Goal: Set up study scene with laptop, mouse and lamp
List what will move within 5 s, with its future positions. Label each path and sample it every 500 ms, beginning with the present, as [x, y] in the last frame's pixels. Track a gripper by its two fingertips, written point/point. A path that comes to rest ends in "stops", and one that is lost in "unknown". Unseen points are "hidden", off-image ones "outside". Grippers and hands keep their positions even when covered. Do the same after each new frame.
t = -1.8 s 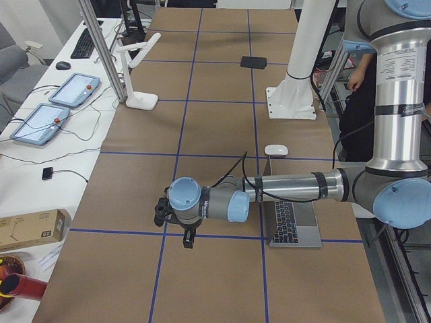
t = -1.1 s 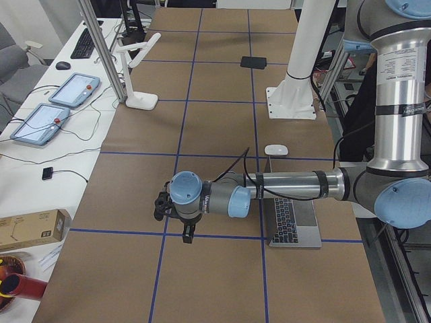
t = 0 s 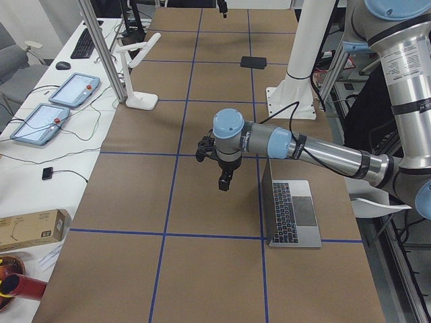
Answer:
robot's left gripper: [226, 188]/[234, 168] [235, 182]/[245, 163] [241, 171]/[254, 154] [246, 160]/[261, 145] [246, 159]/[264, 146] [252, 163]/[270, 151] [257, 164]/[276, 152] [258, 165]/[277, 154] [259, 167]/[280, 158] [260, 169]/[280, 161] [259, 170]/[278, 164]
robot's right gripper: [225, 15]/[221, 10] [229, 20]/[224, 15] [239, 22]/[234, 18] [243, 25]/[237, 22] [244, 31]/[239, 28] stops

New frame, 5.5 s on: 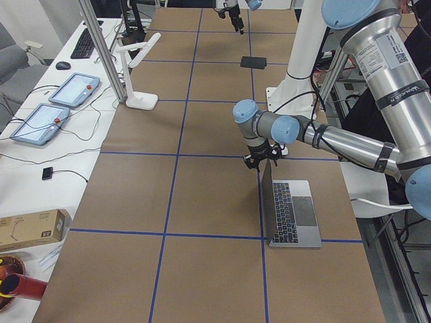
grey open laptop: [288, 210] [288, 210] [288, 210] [289, 209] [290, 207] [291, 204] [289, 202] [287, 199] [285, 197] [283, 197] [281, 196]
robot's left gripper: [260, 170]/[276, 165] [259, 169]/[274, 164] [262, 168]/[270, 165] [263, 167]/[267, 165] [263, 167]/[264, 166] [263, 167]/[264, 166] [261, 164]/[262, 164] [259, 162]/[260, 161] [259, 159]/[260, 159] stops

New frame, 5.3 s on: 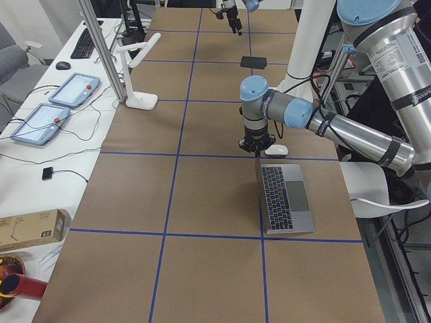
grey open laptop: [279, 195] [275, 192] [266, 186] [256, 179] [247, 172] [232, 165] [222, 153] [212, 140] [209, 133] [208, 127] [202, 123]
robot's left gripper: [257, 156]/[258, 156] [254, 154]/[255, 153] [249, 150]/[250, 150] [240, 142]/[241, 141] [230, 131]/[231, 131] [216, 125]/[217, 125] [201, 110]/[202, 110] [192, 99]/[193, 99] [194, 91]/[194, 91] [192, 87]/[193, 87] [186, 83]/[187, 83]

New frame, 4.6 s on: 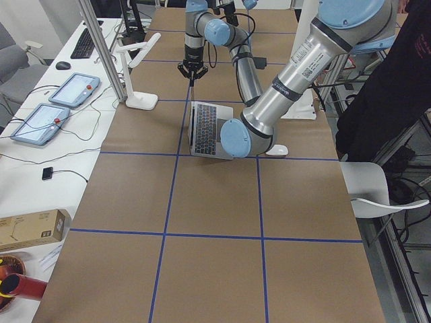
grey open laptop: [207, 126] [200, 123] [194, 120] [192, 119] stops
robot's left gripper: [192, 86]/[193, 86] [185, 83]/[186, 83] [182, 78]/[182, 78] [179, 77]/[180, 78] [176, 80]/[177, 80] [177, 80]/[178, 80] [179, 81]/[180, 81] [180, 81]/[180, 82] [180, 81]/[181, 82] stops

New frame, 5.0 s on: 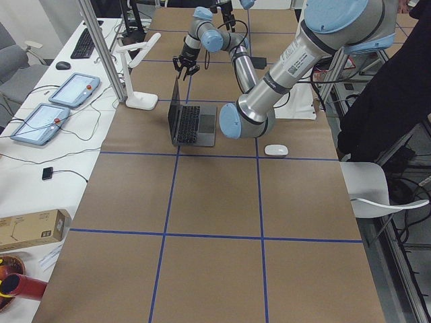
robot's left gripper: [179, 79]/[184, 80] [182, 81]/[189, 83] [194, 95]/[206, 96] [217, 123]/[229, 118] [233, 130]/[243, 118] [238, 135]/[241, 120] [240, 137]/[240, 122] [245, 138]/[245, 124] stops
robot's right gripper: [234, 30]/[229, 28] [231, 32]/[227, 30] [229, 36]/[227, 34] [234, 43]/[233, 41] [243, 47]/[243, 44] [249, 47]/[249, 43] [254, 50]/[253, 46] [257, 52]/[256, 48] [257, 53]/[256, 48] [252, 56]/[251, 51] [251, 56]/[250, 52]

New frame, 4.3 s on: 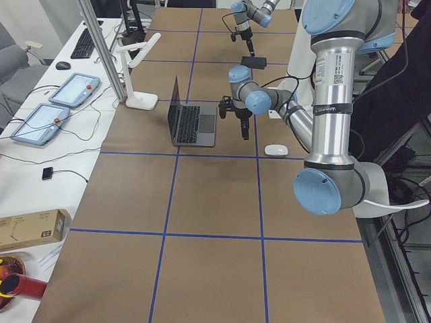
robot's right gripper: [254, 55]/[253, 50] [251, 56]/[250, 52] [250, 56]/[250, 52] [251, 56]/[250, 52] [250, 59]/[250, 54] [245, 58]/[245, 53] [247, 57]/[247, 53] [250, 58]/[249, 53] stops

